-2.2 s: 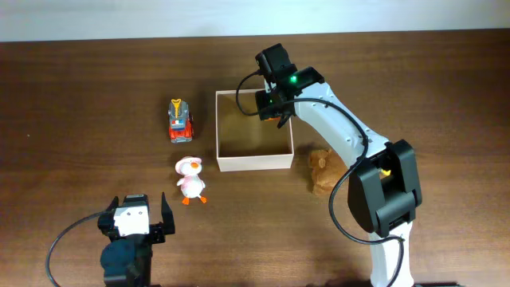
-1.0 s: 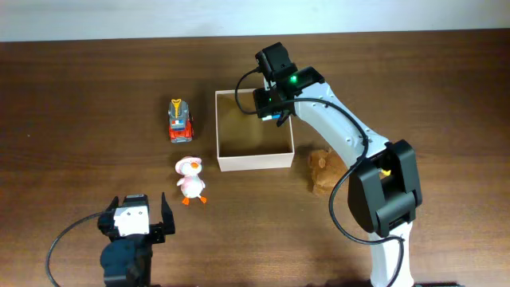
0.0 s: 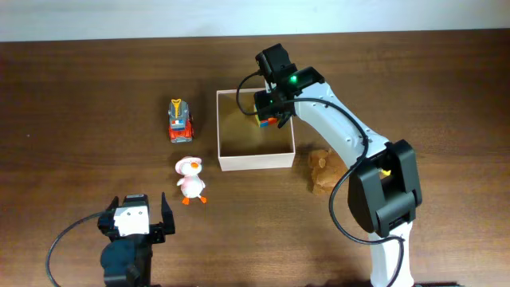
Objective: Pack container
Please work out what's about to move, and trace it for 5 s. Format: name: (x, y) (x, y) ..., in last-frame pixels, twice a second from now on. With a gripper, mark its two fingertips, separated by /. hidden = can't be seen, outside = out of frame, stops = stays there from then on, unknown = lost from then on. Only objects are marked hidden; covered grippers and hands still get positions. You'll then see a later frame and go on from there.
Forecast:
multicolored puzzle cube: (266, 114) (267, 114) (267, 114) (269, 113) (273, 112) (274, 114) (275, 113) (275, 113) (277, 113) (277, 108) (276, 103)
robot's right gripper: (261, 109)/(281, 105) (254, 106)/(263, 103) (246, 110)/(253, 107) (247, 112)/(254, 109) (253, 111)/(260, 109) (256, 104)/(263, 101) (253, 108)/(261, 105) (253, 108)/(260, 105) (258, 109)/(262, 107) (256, 99)/(262, 97) (249, 60)/(270, 52)

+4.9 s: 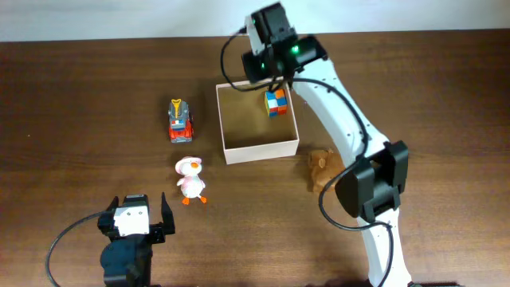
brown plush animal: (328, 171) (328, 171) (328, 171) (328, 171) (328, 171) (328, 171) (328, 171) (328, 171) (327, 154) (303, 127) (273, 99)
robot's right gripper: (246, 65)/(262, 59) (314, 67)/(353, 62) (350, 47)/(398, 49) (423, 113)/(480, 127) (370, 145)/(412, 153) (329, 155)/(368, 150) (314, 169)/(349, 166) (317, 171)/(340, 169) (321, 160)/(336, 159) (316, 116)/(331, 114) (272, 102)/(285, 97)

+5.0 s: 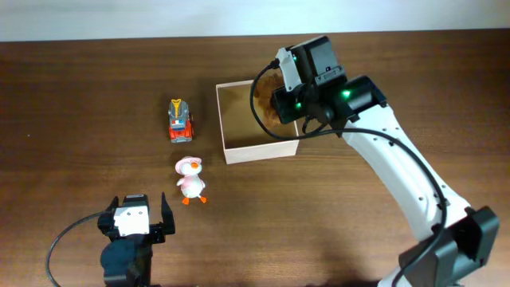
brown plush animal: (273, 99) (273, 115) (273, 125) (274, 126) (274, 125) (275, 125) (275, 126) (275, 126) hidden hidden (275, 127)
robot's right gripper: (272, 102)/(285, 97) (268, 123)/(280, 118) (267, 129)/(286, 122) (265, 130)/(287, 121) (263, 131)/(289, 121) (259, 124)/(278, 117) (244, 130)/(262, 122) (246, 137)/(263, 129) (252, 137)/(270, 128) (237, 103)/(262, 89) (302, 77)/(333, 72)

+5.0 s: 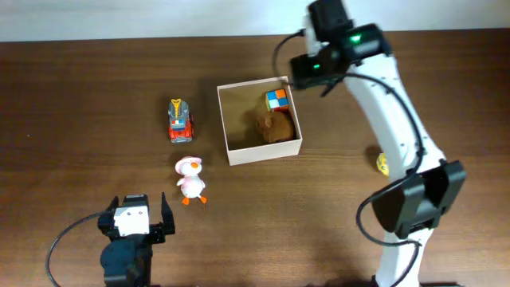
open white cardboard box: (259, 121) (259, 121) (259, 121) (259, 121) (245, 121) stops
brown plush animal: (275, 127) (275, 127) (275, 127) (275, 127) (261, 129) stops
robot's right gripper: (302, 77)/(333, 72) (324, 96)/(354, 95) (319, 116)/(348, 116) (299, 122)/(328, 121) (293, 130)/(322, 128) (341, 125)/(373, 128) (373, 126)/(412, 136) (383, 136)/(421, 147) (371, 155)/(407, 164) (378, 121)/(415, 127) (382, 105)/(420, 111)

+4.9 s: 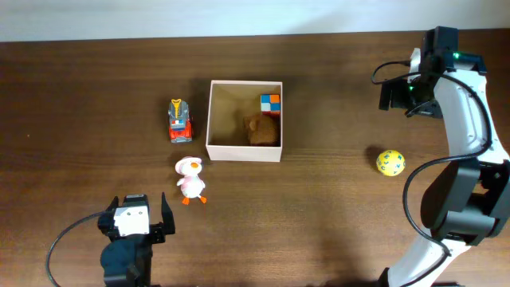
robot's left gripper: (119, 198)/(162, 194) (119, 198)/(162, 194) (119, 198)/(162, 194) (118, 182)/(164, 181) (103, 88)/(153, 92) (126, 59)/(168, 64) (152, 89)/(187, 88) (161, 106)/(195, 108) (166, 119)/(199, 117) (170, 116)/(195, 114) (167, 118)/(194, 117)

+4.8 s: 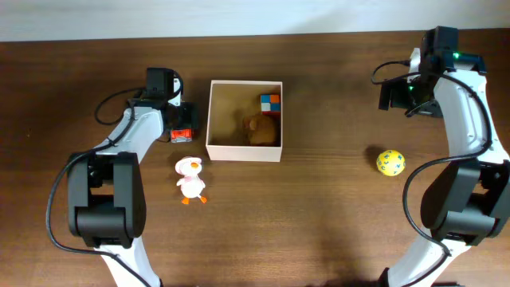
red and grey toy truck: (181, 121) (181, 121) (181, 121) (180, 117) (183, 98) hidden hidden hidden (229, 109) (231, 101) (227, 103)
robot's left gripper: (167, 118)/(195, 117) (168, 121)/(195, 119) (170, 123)/(194, 122) (171, 120)/(192, 119) (170, 95)/(193, 94) (203, 76)/(228, 79) (214, 81)/(238, 86) (218, 98)/(240, 102) (220, 103)/(242, 106) (221, 96)/(244, 99) (214, 99)/(237, 101)

